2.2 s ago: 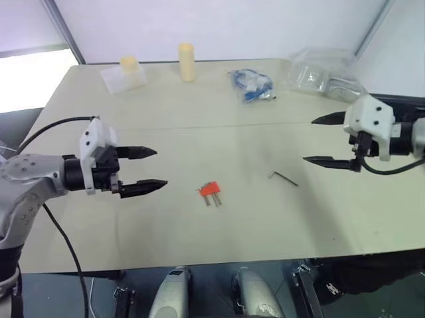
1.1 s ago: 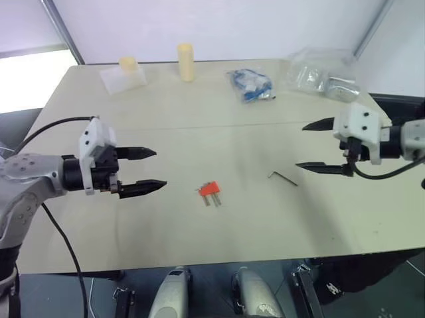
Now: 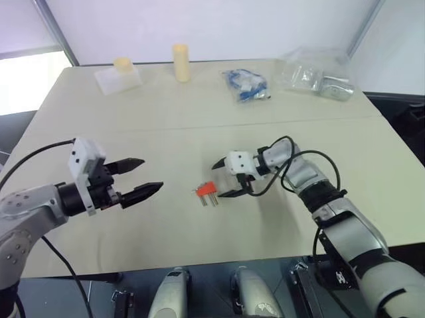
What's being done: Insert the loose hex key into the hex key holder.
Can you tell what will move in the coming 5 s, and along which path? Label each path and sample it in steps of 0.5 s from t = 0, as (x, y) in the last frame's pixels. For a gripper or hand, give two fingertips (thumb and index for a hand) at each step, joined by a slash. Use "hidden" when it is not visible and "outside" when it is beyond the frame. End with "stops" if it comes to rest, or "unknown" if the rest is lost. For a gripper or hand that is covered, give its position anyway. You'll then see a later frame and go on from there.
orange hex key holder: (206, 191) (204, 191) (199, 191) (196, 192) (194, 193) (191, 194) (191, 195) (191, 195) (191, 195) (190, 194) (191, 181)
right gripper: (211, 169)/(217, 196) (206, 168)/(211, 194) (206, 180)/(207, 187) (205, 191)/(206, 193) (205, 201)/(205, 203) (199, 208)/(200, 210) (202, 198)/(203, 208) (199, 184)/(198, 203) (198, 186)/(196, 204) (196, 186)/(194, 203) (198, 173)/(196, 186)

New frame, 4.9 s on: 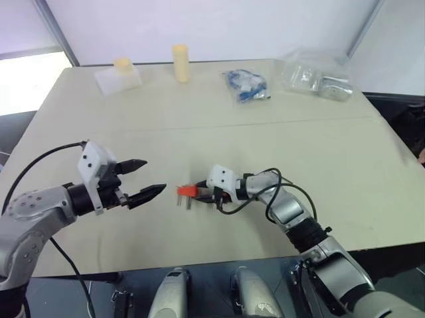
orange hex key holder: (187, 193) (205, 136) (199, 133) (196, 134) (193, 134) (193, 134) (194, 135) (195, 136) (194, 141) (197, 147) (193, 152)
left gripper: (148, 162)/(167, 185) (147, 148)/(165, 169) (165, 133)/(180, 155) (181, 123)/(193, 145) (192, 119)/(201, 141) (193, 123)/(203, 144) (195, 127)/(201, 137) (196, 129)/(201, 137) (194, 134)/(199, 141) (197, 142)/(202, 148) (195, 146)/(199, 153)
right gripper: (195, 185)/(192, 197) (212, 128)/(210, 140) (208, 125)/(207, 138) (205, 126)/(204, 139) (202, 126)/(202, 139) (201, 126)/(201, 139) (203, 120)/(201, 142) (213, 119)/(209, 150) (251, 140)/(251, 170) (271, 154)/(274, 180) (274, 160)/(274, 178)
human hand: (419, 159)/(422, 164) (415, 115)/(419, 106) (408, 120)/(418, 116) (406, 127)/(419, 131) (408, 132)/(420, 141) (413, 135)/(419, 146) outside outside outside outside outside

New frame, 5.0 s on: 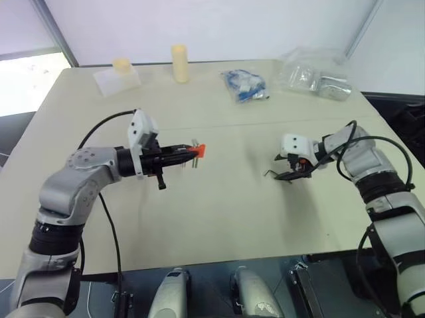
orange hex key holder: (193, 152) (191, 145) (189, 137) (190, 129) (193, 126) (194, 124) stops
L-shaped metal hex key: (279, 176) (262, 144) (241, 105) (221, 90) (205, 93) (198, 95) (200, 97) stops
left gripper: (195, 146)/(199, 153) (192, 140)/(197, 146) (189, 132)/(194, 138) (190, 124)/(196, 130) (193, 121)/(198, 127) (194, 119)/(200, 125) stops
right gripper: (274, 160)/(274, 178) (259, 132)/(258, 141) (241, 92)/(239, 98) (222, 76)/(220, 81) (206, 78)/(203, 83) (199, 80)/(196, 84) (200, 82)/(198, 86) stops
human hand: outside outside outside outside (413, 130)/(417, 134) (415, 132)/(419, 137) (417, 134)/(419, 139) (413, 128)/(406, 134) (410, 129)/(406, 137) (407, 131)/(411, 141) (410, 130)/(409, 139)

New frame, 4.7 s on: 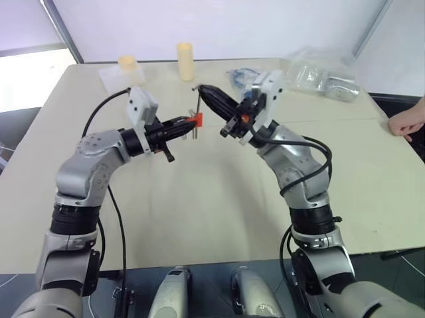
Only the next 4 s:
orange hex key holder: (192, 123) (192, 123) (192, 123) (195, 121) (205, 137) (225, 158) (245, 177) (243, 183) (241, 188)
L-shaped metal hex key: (198, 99) (200, 100) (200, 103) (201, 118) (211, 137) (231, 158) (251, 179) (249, 184) (248, 189)
left gripper: (192, 117)/(197, 123) (192, 117)/(197, 123) (192, 117)/(197, 123) (194, 116)/(200, 121) (204, 132)/(210, 137) (223, 153)/(229, 157) (237, 171)/(244, 174) (211, 162)/(222, 169) (185, 153)/(201, 164)
right gripper: (201, 84)/(198, 89) (202, 85)/(199, 90) (201, 88)/(199, 93) (203, 94)/(191, 107) (231, 118)/(219, 136) (255, 136)/(244, 157) (260, 138)/(248, 158) (263, 140)/(252, 162) (265, 143)/(255, 166)
human hand: (407, 131)/(411, 141) (412, 129)/(408, 138) (387, 101)/(375, 101) outside outside outside outside outside outside

